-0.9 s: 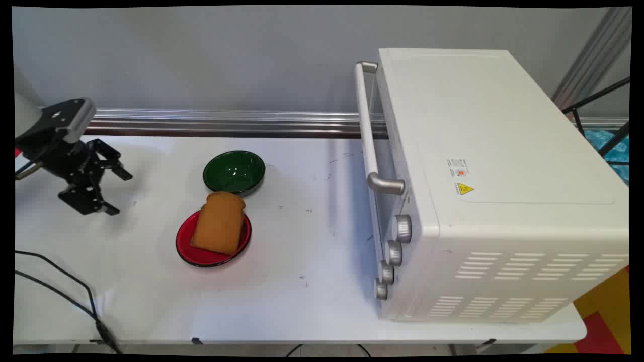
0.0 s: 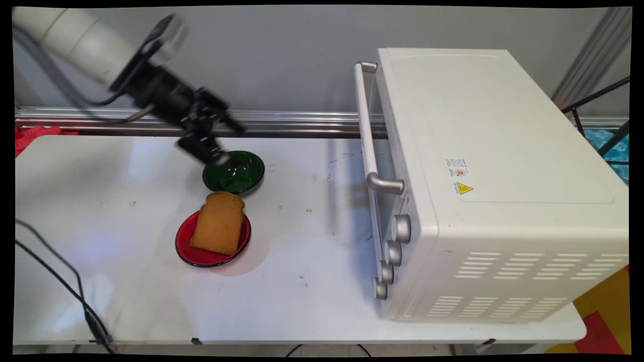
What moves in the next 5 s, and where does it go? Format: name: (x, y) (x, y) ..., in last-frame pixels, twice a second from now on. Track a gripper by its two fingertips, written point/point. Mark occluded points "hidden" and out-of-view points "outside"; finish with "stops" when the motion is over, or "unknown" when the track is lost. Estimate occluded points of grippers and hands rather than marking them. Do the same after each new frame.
white oven door with handle: (377, 161) (377, 161) (377, 161) (377, 161) (377, 161) (377, 161) (377, 161) (370, 161) (355, 163) (339, 168) (327, 174)
black robot gripper: (225, 160)/(243, 131) (319, 125)/(316, 91) (358, 101)/(352, 72) (374, 98)/(369, 77) (374, 98)/(371, 90) (378, 107)/(375, 100) (379, 116)/(376, 109) (367, 122)/(365, 115) (340, 131)/(339, 124) (315, 143)/(314, 136) (299, 153)/(299, 146)

